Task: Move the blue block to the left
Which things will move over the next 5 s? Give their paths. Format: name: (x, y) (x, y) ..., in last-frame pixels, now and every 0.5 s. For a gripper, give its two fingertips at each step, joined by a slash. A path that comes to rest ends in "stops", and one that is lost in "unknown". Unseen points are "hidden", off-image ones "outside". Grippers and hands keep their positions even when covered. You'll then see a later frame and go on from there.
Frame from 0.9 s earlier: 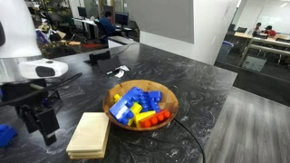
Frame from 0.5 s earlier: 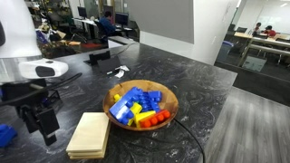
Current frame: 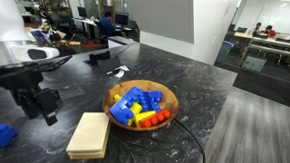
black wire mesh basket: (39, 101) (39, 101) (39, 101) (39, 101) (39, 101) (39, 101) (39, 101) (39, 102) (48, 95) (62, 90) (74, 92)
small blue toy block: hidden (38, 103) (38, 103) (38, 103) (38, 103) (38, 103) (38, 103) (40, 105) (48, 98) (60, 93) (72, 95)
gripper: (53, 123)/(35, 118) (55, 106)/(36, 105) (55, 93)/(35, 95) (55, 81)/(35, 84) (61, 87)/(41, 91) (61, 91)/(42, 95) (58, 94)/(48, 96) (55, 93)/(54, 93) (62, 88)/(61, 88) (79, 84)/(78, 84) (84, 91)/(84, 91)

